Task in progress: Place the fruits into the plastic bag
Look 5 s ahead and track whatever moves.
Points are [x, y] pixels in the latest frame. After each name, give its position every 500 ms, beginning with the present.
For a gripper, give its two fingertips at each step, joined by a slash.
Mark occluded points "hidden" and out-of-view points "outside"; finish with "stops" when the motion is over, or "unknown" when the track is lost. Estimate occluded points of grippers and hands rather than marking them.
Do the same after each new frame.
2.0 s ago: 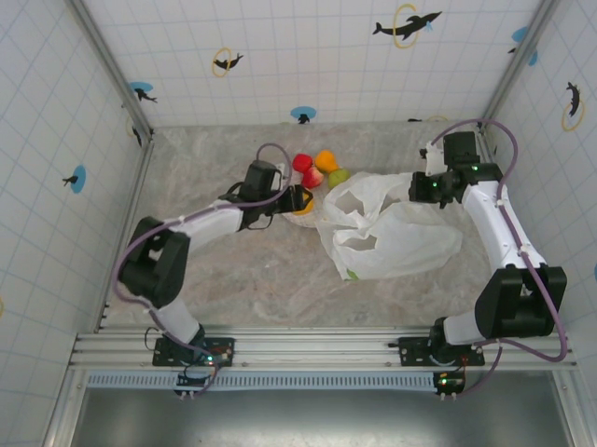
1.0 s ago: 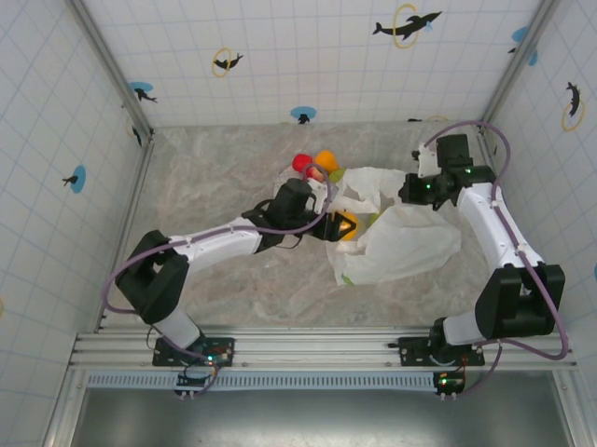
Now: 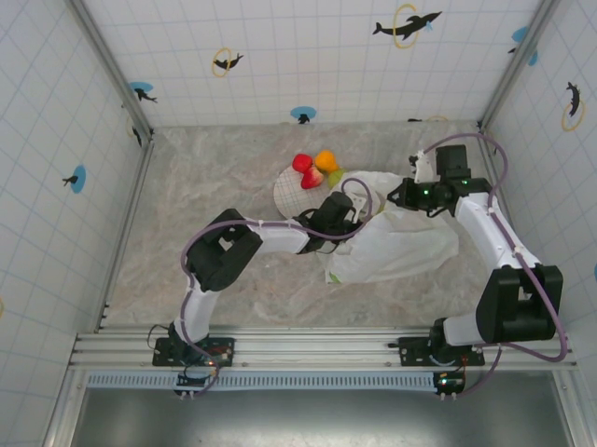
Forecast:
robot's left gripper: [367, 230]/[385, 236] [368, 230]/[388, 236] [362, 227]/[382, 234] [331, 221]/[351, 230] [307, 203]/[326, 211] [274, 185]/[295, 179] [279, 168]/[301, 160] [288, 161]/[309, 153] [293, 165]/[313, 157] stops

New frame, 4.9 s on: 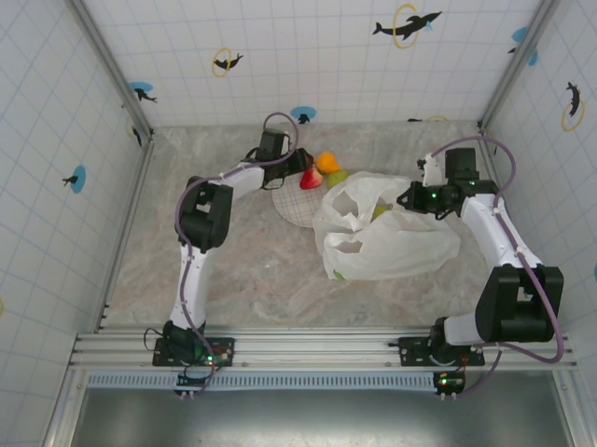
red apple: [303, 163] [312, 188] [321, 213] [331, 233] [350, 211] [371, 213] hidden hidden hidden hidden hidden
robot's left gripper: [297, 166]/[312, 160] [282, 166]/[297, 162] [307, 225]/[322, 228] [324, 231]/[339, 235] [344, 207]/[360, 209] [366, 213]/[382, 214] [369, 219]/[389, 222] [361, 216]/[382, 222] [326, 213]/[346, 222] [287, 188]/[311, 190] [278, 178]/[305, 182]
robot's right gripper: [397, 200]/[397, 200] [398, 200]/[398, 200] [397, 199]/[397, 199] [394, 196]/[394, 196] [385, 200]/[385, 200] [386, 201]/[386, 201] [390, 200]/[390, 200] [394, 199]/[394, 199] stops

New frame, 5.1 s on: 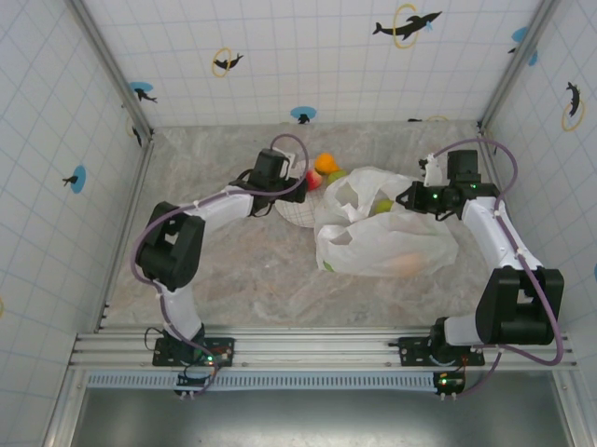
red and yellow peach: [311, 181] [311, 181] [308, 184] [305, 188] [292, 197] [314, 223] [336, 217] [356, 215] hidden hidden hidden
robot's left gripper: [281, 181]/[308, 186] [297, 178]/[321, 185] [304, 176]/[323, 183] [301, 183]/[317, 188] [286, 191]/[302, 196] [311, 217]/[325, 223] [335, 211]/[348, 218] [360, 212]/[374, 218] [375, 227]/[389, 234] [372, 226]/[388, 234] [356, 214]/[374, 223]

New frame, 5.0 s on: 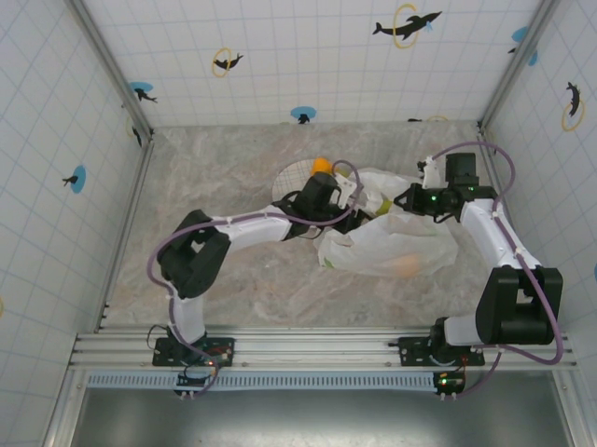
white plastic bag: [387, 225] [385, 225] [385, 224] [386, 222] [383, 213] [378, 212] stops
green pear: [384, 207] [384, 207] [384, 207] [381, 207] [369, 209] hidden hidden hidden hidden hidden hidden
robot's left gripper: [356, 215]/[375, 224] [321, 206]/[341, 217] [304, 233]/[321, 235] [328, 236]/[328, 236] [355, 212]/[355, 212] [324, 199]/[338, 203] [293, 182]/[315, 178] [304, 172]/[328, 166] [311, 168]/[334, 162] [317, 168]/[332, 164] [312, 171]/[327, 167]
robot's right gripper: [394, 201]/[394, 201] [395, 201]/[395, 201] [395, 201]/[395, 201] [397, 201]/[397, 201] [407, 187]/[407, 187] [412, 187]/[412, 187] [420, 186]/[420, 186] [420, 187]/[420, 187] stops

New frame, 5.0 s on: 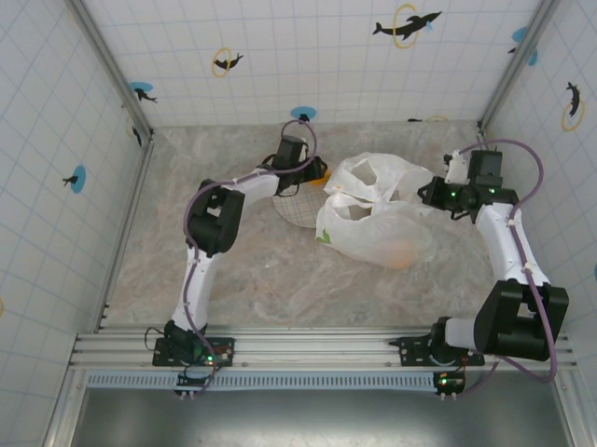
yellow-orange pear: [318, 175] [301, 168] [306, 178] [329, 199] [338, 203] [354, 191] [384, 195] [379, 202] [373, 209] stops
robot's left gripper: [312, 171]/[326, 167] [289, 158]/[304, 153] [291, 166]/[307, 165] [319, 189]/[336, 196] [342, 203]/[356, 214] [349, 167]/[364, 179] [378, 179]/[395, 190] [356, 167]/[375, 173] [362, 194]/[378, 205] [377, 213]/[389, 226] [376, 207]/[393, 222]
robot's right gripper: [418, 191]/[418, 191] [418, 192]/[418, 192] [418, 192]/[418, 192] [418, 192]/[418, 192] [417, 191]/[417, 191] [407, 185]/[407, 185] [400, 182]/[400, 182] [400, 187]/[400, 187] [396, 181]/[396, 181] [397, 186]/[397, 186] [403, 188]/[403, 188]

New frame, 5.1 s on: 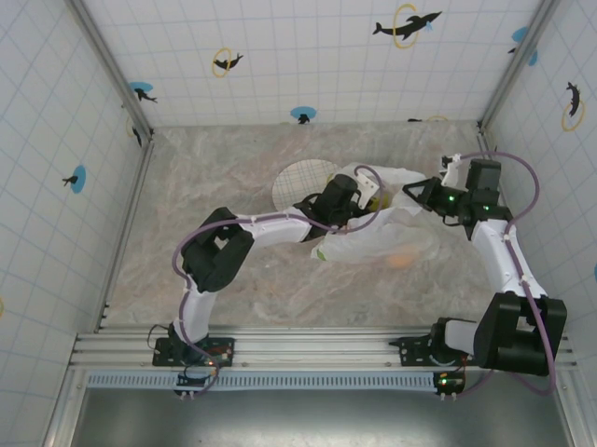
white plastic bag: [380, 217] [378, 216] [376, 215] [382, 209] [392, 200] [396, 203] [394, 209] [387, 213] [385, 212] [382, 209] [381, 209]
yellow-orange pear: [371, 207] [375, 207] [379, 208] [378, 207] [375, 207] [381, 223] [375, 223] [368, 223] [368, 219] stops
robot's left gripper: [373, 205]/[391, 219] [358, 195]/[377, 209] [316, 194]/[339, 203] [315, 218]/[324, 219] [358, 207]/[358, 207] [360, 212]/[361, 212] [345, 208]/[357, 212] [328, 186]/[354, 198] [334, 169]/[360, 180] [337, 166]/[364, 179] [312, 160]/[336, 166]
robot's right gripper: [404, 188]/[404, 188] [408, 195]/[408, 195] [408, 198]/[408, 198] [409, 195]/[409, 195] [433, 158]/[433, 158] [442, 167]/[442, 167] [434, 181]/[434, 181] [426, 179]/[426, 179] stops

